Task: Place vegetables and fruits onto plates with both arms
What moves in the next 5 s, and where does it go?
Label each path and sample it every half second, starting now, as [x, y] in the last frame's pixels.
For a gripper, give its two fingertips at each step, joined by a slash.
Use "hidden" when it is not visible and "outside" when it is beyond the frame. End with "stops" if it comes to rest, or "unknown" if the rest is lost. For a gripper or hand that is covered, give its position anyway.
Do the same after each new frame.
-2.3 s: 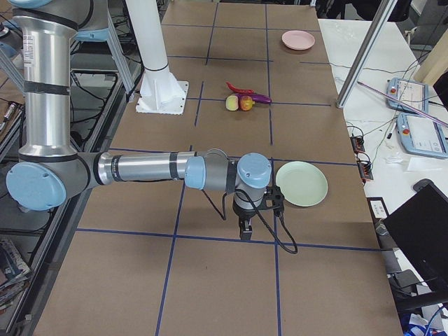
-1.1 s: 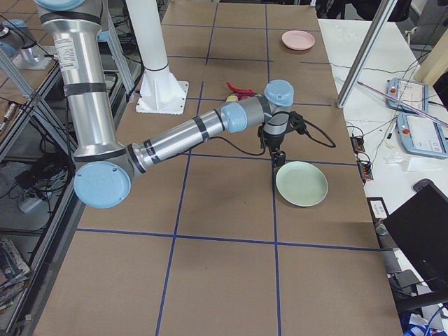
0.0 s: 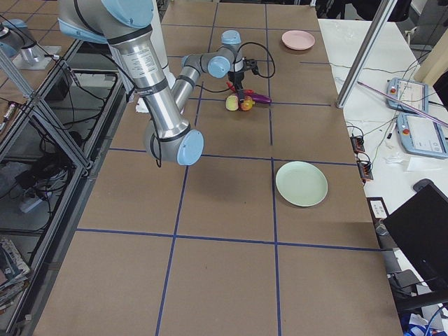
yellow peach: [232, 103] [232, 103] [232, 103] [232, 103] [239, 104] [258, 105] [277, 105] [293, 129] [302, 162] [295, 183] [292, 185]
robot's right gripper: [236, 91]/[240, 102] [235, 92]/[238, 101] [234, 97]/[237, 105] [234, 99]/[236, 107] [233, 98]/[235, 105] [240, 83]/[242, 91] [271, 91]/[277, 99] [298, 130]/[307, 140] [298, 163]/[309, 175] [291, 179]/[300, 192] [289, 178]/[300, 193]

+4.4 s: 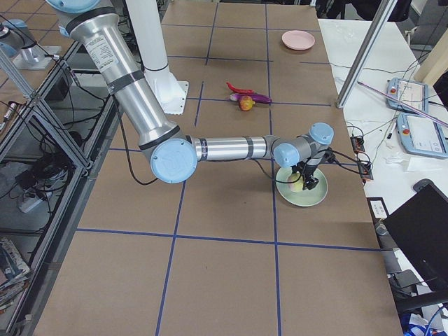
purple eggplant: [252, 98] [252, 98] [252, 98] [252, 98] [252, 98] [252, 98] [252, 98] [252, 98] [252, 98] [255, 93] [272, 72]
robot's left gripper: outside outside outside outside/[255, 3] [253, 24]/[250, 28] [244, 52]/[244, 59] [243, 83]/[245, 91] [237, 94]/[237, 102] [234, 96]/[235, 103] [238, 93]/[239, 96] [258, 63]/[259, 65]
robot's right gripper: [292, 178]/[302, 191] [288, 178]/[299, 193] [302, 180]/[312, 198] [290, 204]/[298, 226] [264, 216]/[268, 240] stops

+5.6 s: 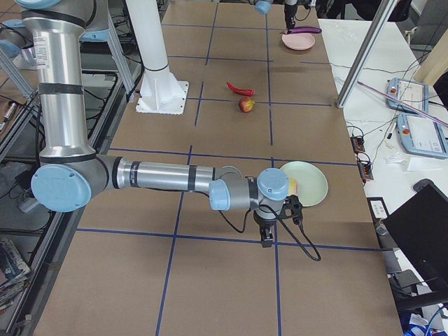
red-yellow pomegranate: [246, 104] [246, 104] [246, 104] [246, 104] [246, 104] [246, 104] [246, 104] [246, 104] [247, 103] [249, 102] [257, 110]
robot's left gripper: [286, 32]/[287, 35] [290, 32]/[291, 35] [290, 32]/[290, 36] [287, 22]/[288, 29] [283, 18]/[284, 24] [281, 17]/[282, 24] stops
robot's right gripper: [260, 218]/[264, 242] [260, 218]/[263, 242] [261, 215]/[265, 239] [265, 191]/[271, 213] [272, 142]/[283, 159] [265, 108]/[276, 120] [253, 93]/[261, 103] [246, 93]/[253, 103] [244, 98]/[250, 108] [244, 102]/[249, 110] [257, 99]/[261, 107]

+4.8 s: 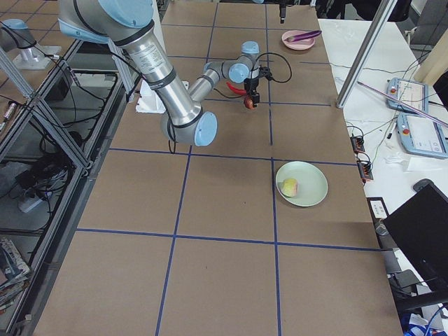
red-yellow pomegranate: [251, 102] [267, 124] [284, 147] [301, 169] hidden hidden hidden hidden [302, 173] stops
robot's left gripper: [279, 20]/[280, 26] [279, 21]/[279, 27] [278, 22]/[279, 28] [278, 23]/[279, 29] [277, 24]/[278, 30] [275, 31]/[275, 37] [268, 50]/[267, 56] [256, 70]/[255, 77] [246, 85]/[245, 92] [245, 92]/[244, 98] [245, 94]/[244, 98]
robot's right gripper: [249, 100]/[254, 107] [278, 107]/[282, 116] [301, 137]/[307, 148] [300, 165]/[307, 177] [304, 163]/[313, 178] [308, 167]/[315, 185] [278, 199]/[283, 221] [242, 208]/[244, 232] [237, 207]/[238, 231] stops

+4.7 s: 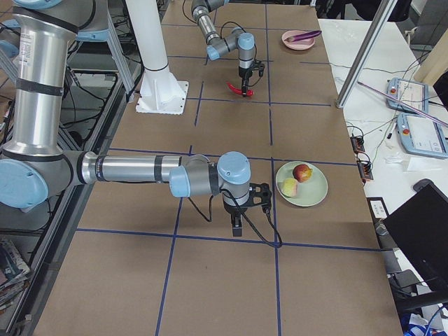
red chili pepper: [239, 90] [249, 80] [258, 70] [270, 60] [283, 51] [296, 41] stops
robot's left gripper: [245, 93]/[244, 99] [246, 93]/[246, 96] [268, 67]/[268, 70] [290, 42]/[291, 45] [297, 39]/[298, 42] [299, 31]/[301, 40] [294, 19]/[294, 25] [276, 2]/[274, 8] outside/[251, 1] outside outside

